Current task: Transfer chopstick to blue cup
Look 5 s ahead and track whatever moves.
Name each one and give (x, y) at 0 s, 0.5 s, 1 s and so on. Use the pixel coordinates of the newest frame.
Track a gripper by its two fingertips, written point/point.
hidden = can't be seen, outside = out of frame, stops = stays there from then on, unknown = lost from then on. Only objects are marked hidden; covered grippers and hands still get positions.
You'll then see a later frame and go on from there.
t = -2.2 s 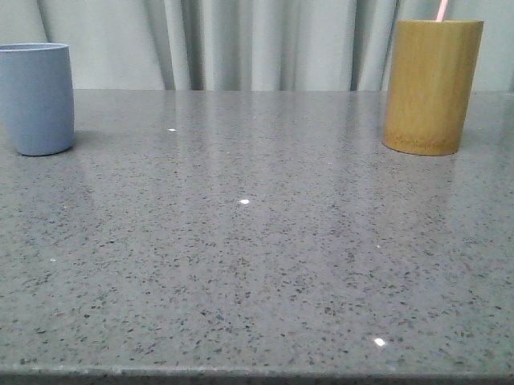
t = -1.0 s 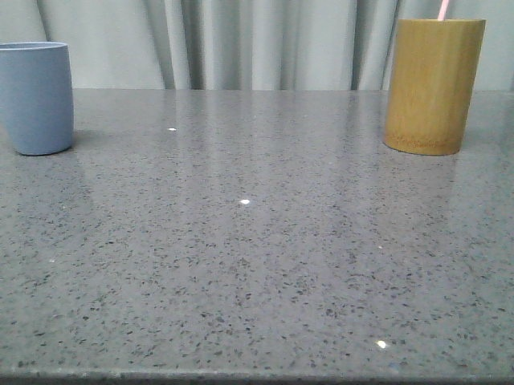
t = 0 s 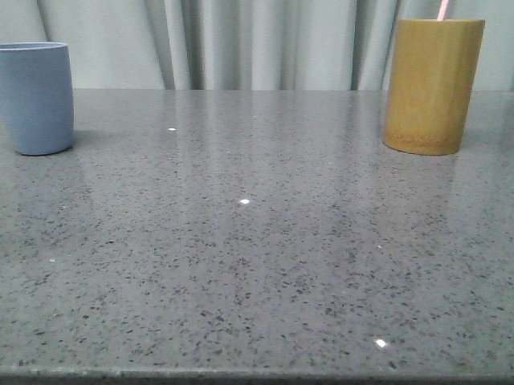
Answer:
blue cup: (35, 98) (35, 98) (35, 98) (35, 98) (35, 98) (38, 94) (78, 72) (170, 58) (228, 80) (233, 94) (237, 103)
black gripper: outside outside outside outside outside (0, 80)/(20, 75) (35, 63)/(43, 59) (125, 47)/(135, 43) (182, 70)/(197, 65) (181, 82)/(208, 76) (170, 55)/(208, 49)

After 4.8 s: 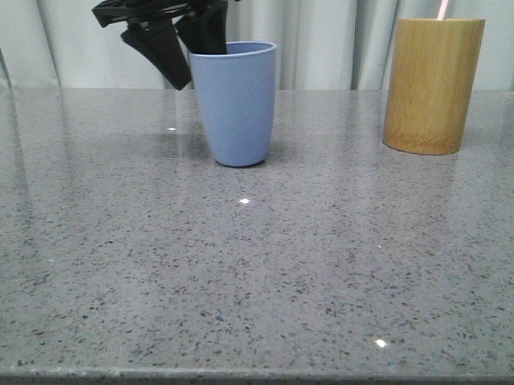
black gripper: (181, 89)/(215, 82) (154, 3)/(196, 0) outside outside outside outside outside outside outside outside outside

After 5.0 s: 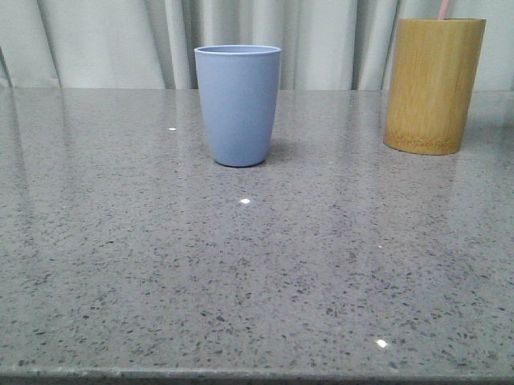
pink chopstick: (438, 28) (438, 28) (451, 11) hidden hidden hidden hidden (244, 26) (235, 34) (235, 39) (238, 40)

